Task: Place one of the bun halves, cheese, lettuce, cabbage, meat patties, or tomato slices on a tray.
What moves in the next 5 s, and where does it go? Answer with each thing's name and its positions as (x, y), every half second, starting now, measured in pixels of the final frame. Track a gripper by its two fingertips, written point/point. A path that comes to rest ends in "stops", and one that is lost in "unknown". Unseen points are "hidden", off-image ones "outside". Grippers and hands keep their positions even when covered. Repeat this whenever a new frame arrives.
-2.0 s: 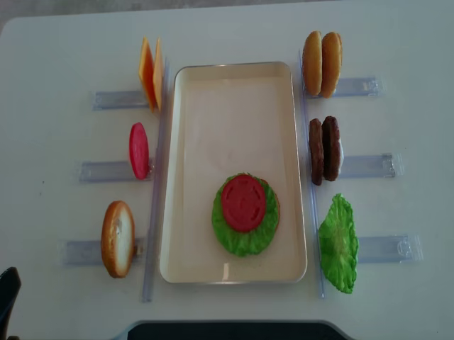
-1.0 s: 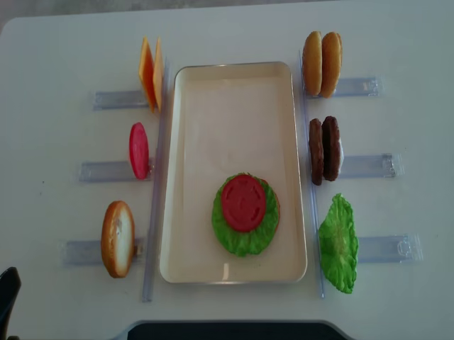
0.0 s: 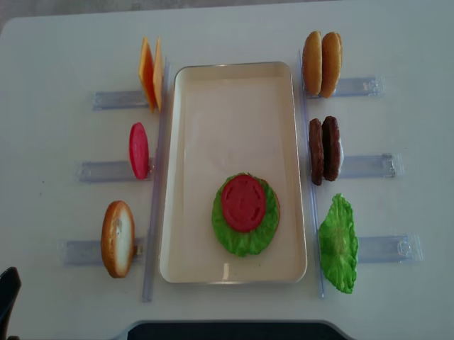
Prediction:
right black gripper: outside outside outside outside (331, 109)/(375, 99) (306, 123)/(348, 113) (290, 130)/(331, 120) (291, 136)/(329, 126) (289, 147)/(327, 137) (287, 158)/(324, 146) (303, 152)/(323, 146)

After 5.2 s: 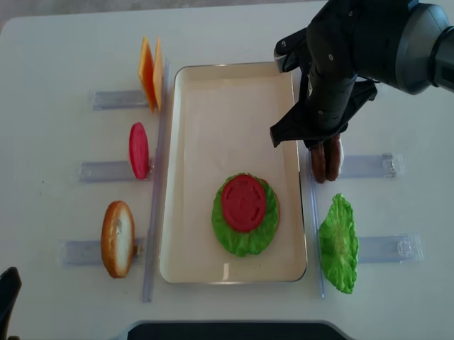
brown meat patty: (318, 150) (313, 144) (306, 138) (293, 135) (308, 138) (345, 174) (325, 205) (286, 181) (279, 164) (270, 167) (248, 182)
right black gripper: (311, 148)/(323, 145) (308, 139)/(320, 136) (302, 132)/(313, 129) (292, 130)/(302, 127) (310, 137)/(321, 134) (349, 174)/(360, 172) (323, 198)/(334, 198) (288, 170)/(298, 176) (287, 152)/(293, 160) (277, 156)/(283, 164) (254, 172)/(260, 179)

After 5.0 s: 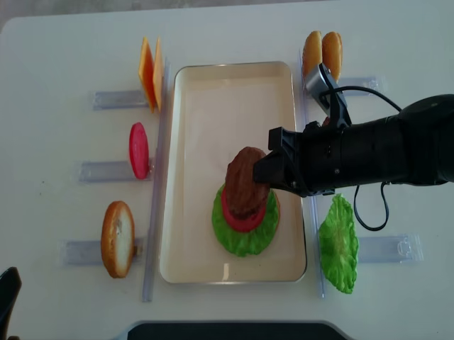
brown meat patty: (248, 182) (242, 190) (238, 199) (237, 202) (241, 202) (243, 203) (245, 203) (247, 204) (249, 205) (250, 207) (251, 208)
right black gripper: (254, 172)/(260, 179) (249, 180)/(255, 187) (243, 188)/(250, 195) (242, 191)/(249, 198) (245, 192)/(252, 198) (247, 192)/(254, 198) (245, 191)/(259, 199) (240, 189)/(264, 201) (236, 188)/(269, 203) (239, 195)/(271, 207) (242, 192)/(276, 199)

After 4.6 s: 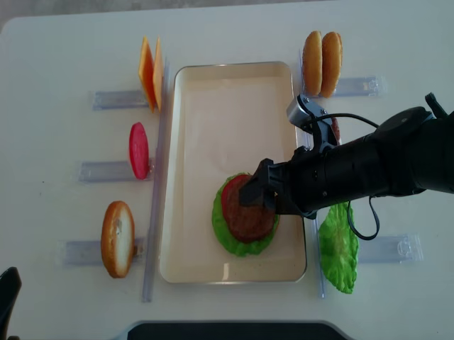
right black gripper: (240, 198)/(272, 208) (242, 190)/(279, 195) (258, 163)/(298, 155) (301, 94)/(345, 76) (359, 52)/(398, 34) (445, 31)/(453, 18) outside outside outside outside outside

